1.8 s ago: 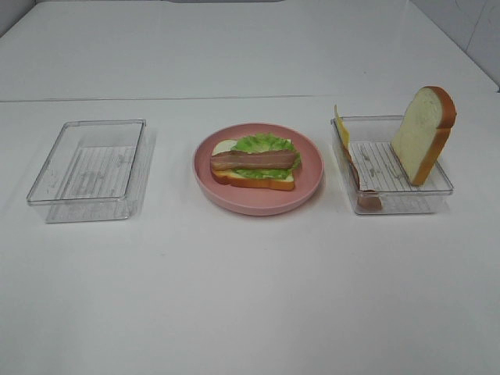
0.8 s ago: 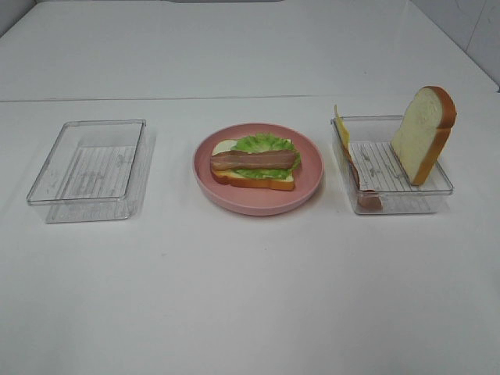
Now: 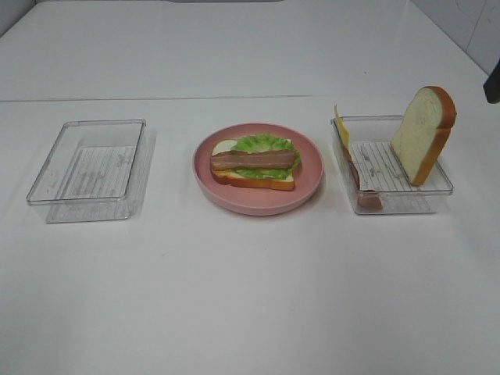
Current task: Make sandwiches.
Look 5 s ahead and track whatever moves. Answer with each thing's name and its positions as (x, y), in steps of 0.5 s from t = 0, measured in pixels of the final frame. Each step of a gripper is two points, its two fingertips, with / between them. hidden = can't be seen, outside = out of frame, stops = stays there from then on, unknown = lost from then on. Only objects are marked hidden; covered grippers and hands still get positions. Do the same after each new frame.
bacon strip: (358, 180) (358, 180) (358, 180) (358, 180) (358, 180) (359, 171) (361, 162) (340, 150) (275, 135) (231, 132) (225, 140)
black robot gripper: outside (402, 116)/(482, 100) (383, 131)/(456, 115) (354, 153)/(418, 138) (325, 176)/(380, 160) (339, 163)/(375, 152) (353, 151)/(370, 144) (341, 136)/(345, 133) (275, 117)/(280, 114) (230, 116)/(235, 113) (231, 125)/(236, 121)

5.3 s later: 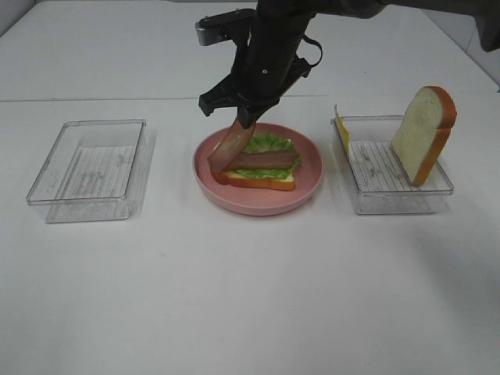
bacon strip: (232, 146) (237, 153) (247, 156) (251, 157) stops
black robot gripper: (245, 128)/(249, 125) (252, 140)/(256, 136) (243, 151)/(278, 130) (244, 141)/(296, 112) (263, 95)/(322, 66) (310, 68)/(375, 51) (310, 92)/(371, 84) (304, 131)/(361, 121) (317, 136)/(355, 127) (331, 139)/(350, 130) (337, 140)/(348, 132)

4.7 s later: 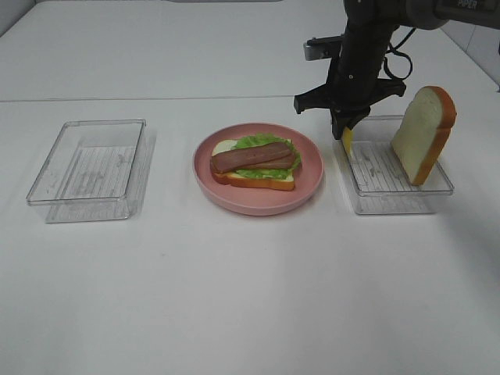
yellow cheese slice: (346, 135) (347, 137) (347, 129) (350, 107) (321, 98) (263, 108) (235, 132) (233, 140) (240, 143) (247, 146) (252, 151)
black robot gripper: (337, 140)/(348, 132) (337, 140)/(348, 132) (340, 126)/(349, 119) (345, 101)/(352, 95) (317, 91)/(323, 86) (259, 100)/(265, 95) (230, 125)/(237, 120) (231, 135)/(237, 129) (241, 139)/(246, 133) (250, 143)/(257, 136) (249, 147)/(281, 129)

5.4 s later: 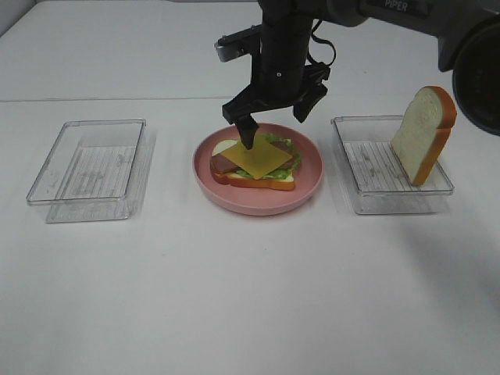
white bread slice: (423, 135) (423, 135) (423, 135) (423, 135) (423, 135) (426, 128) (407, 95) (332, 82) (262, 115) (246, 133) (249, 141)
black robot gripper: (248, 149)/(301, 123) (293, 70)/(355, 46) (381, 23)/(448, 10) (413, 51)/(480, 46) (404, 109)/(464, 103) (411, 122)/(450, 111) (400, 88)/(429, 78) (327, 75)/(357, 65) (258, 105)/(288, 97) (243, 123)/(274, 116) (239, 131)/(285, 128)

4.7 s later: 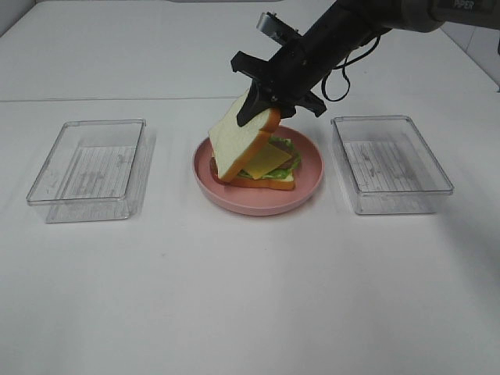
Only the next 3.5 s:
white bread slice: (244, 136) (254, 145) (259, 151) stops
black robot gripper: (240, 127)/(272, 120) (238, 135)/(297, 135) (280, 110)/(334, 102) (345, 74)/(414, 54) (401, 65)/(484, 40) outside outside outside

